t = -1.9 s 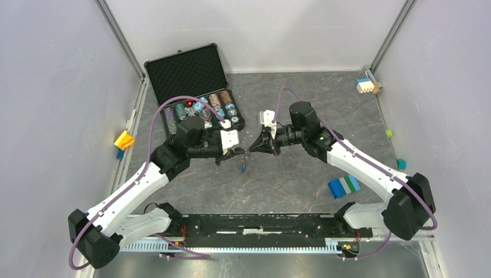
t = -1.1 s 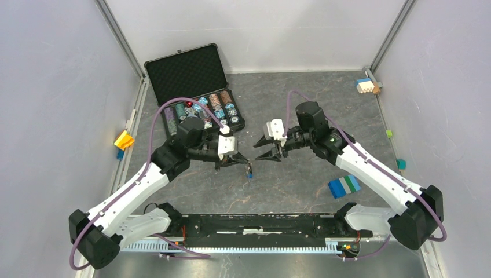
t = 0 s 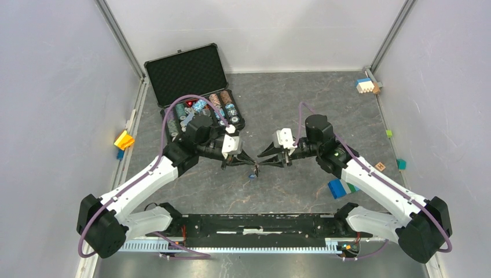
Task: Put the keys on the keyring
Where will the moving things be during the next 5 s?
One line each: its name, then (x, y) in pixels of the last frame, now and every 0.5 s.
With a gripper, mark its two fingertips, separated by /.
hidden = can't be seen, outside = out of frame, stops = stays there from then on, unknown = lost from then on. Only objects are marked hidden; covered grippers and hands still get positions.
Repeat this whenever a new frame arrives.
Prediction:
robot's left gripper: (255, 163)/(255, 163) (255, 162)/(255, 162) (255, 162)/(255, 162) (255, 162)/(255, 162) (253, 158)/(253, 162) (252, 151)/(252, 157) (254, 150)/(255, 157) (256, 149)/(257, 151) (257, 150)/(257, 150) (258, 152)/(258, 152) (257, 159)/(257, 159)
robot's right gripper: (258, 163)/(258, 156) (258, 163)/(257, 157) (258, 161)/(258, 159) (258, 160)/(258, 160) (256, 156)/(256, 156) (258, 155)/(258, 155) (258, 149)/(258, 149) (258, 148)/(258, 148) (257, 147)/(257, 147) (259, 155)/(260, 144) (262, 161)/(262, 150)

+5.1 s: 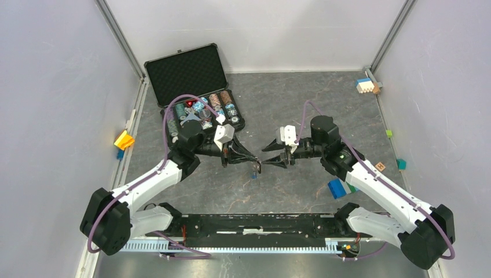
robot's right gripper: (262, 161)/(261, 151) (259, 160)/(259, 155) (258, 158)/(258, 157) (260, 157)/(260, 157) (260, 157)/(260, 157) (259, 157)/(259, 157) (259, 156)/(259, 156) (259, 158)/(259, 152) (263, 162)/(263, 151) (260, 164)/(259, 160) (259, 163)/(259, 163)

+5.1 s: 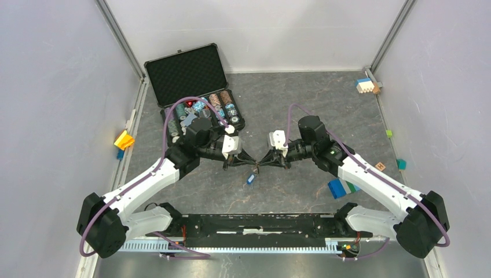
robot's left gripper: (256, 163)/(256, 163) (256, 164)/(256, 164) (256, 166)/(256, 166) (257, 166)/(257, 166) (258, 163)/(258, 163) (258, 162)/(258, 162) (258, 161)/(258, 161) (255, 150)/(254, 164) (257, 150)/(257, 158) (259, 151)/(259, 159) (259, 155)/(259, 158)

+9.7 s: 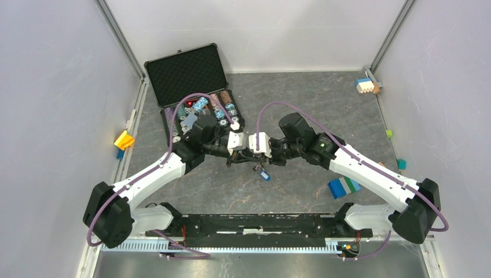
robot's left gripper: (258, 160)/(258, 160) (256, 163)/(256, 163) (257, 163)/(257, 163) (257, 164)/(257, 164) (257, 165)/(257, 165) (257, 165)/(257, 165) (257, 165)/(257, 165) (257, 161)/(257, 161) (258, 160)/(258, 160) (258, 160)/(258, 160) (256, 150)/(256, 163)

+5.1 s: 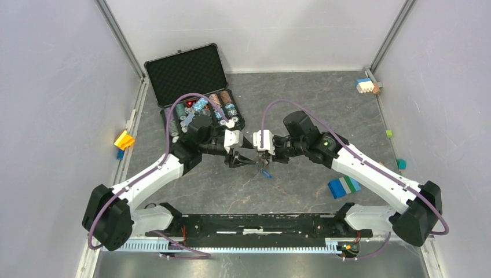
robot's left gripper: (256, 149)/(256, 162) (259, 150)/(259, 156) (260, 154)/(260, 156) (260, 156)/(260, 156) (259, 162)/(259, 162) (259, 162)/(259, 162) (259, 163)/(259, 163) stops
robot's right gripper: (262, 156)/(262, 156) (262, 155)/(262, 155) (262, 155)/(262, 155) (261, 156)/(261, 155) (264, 165)/(264, 155) (261, 169)/(261, 162) (261, 166)/(261, 166) (259, 167)/(259, 167) (262, 169)/(262, 164) (262, 170)/(261, 168) (259, 169)/(259, 169)

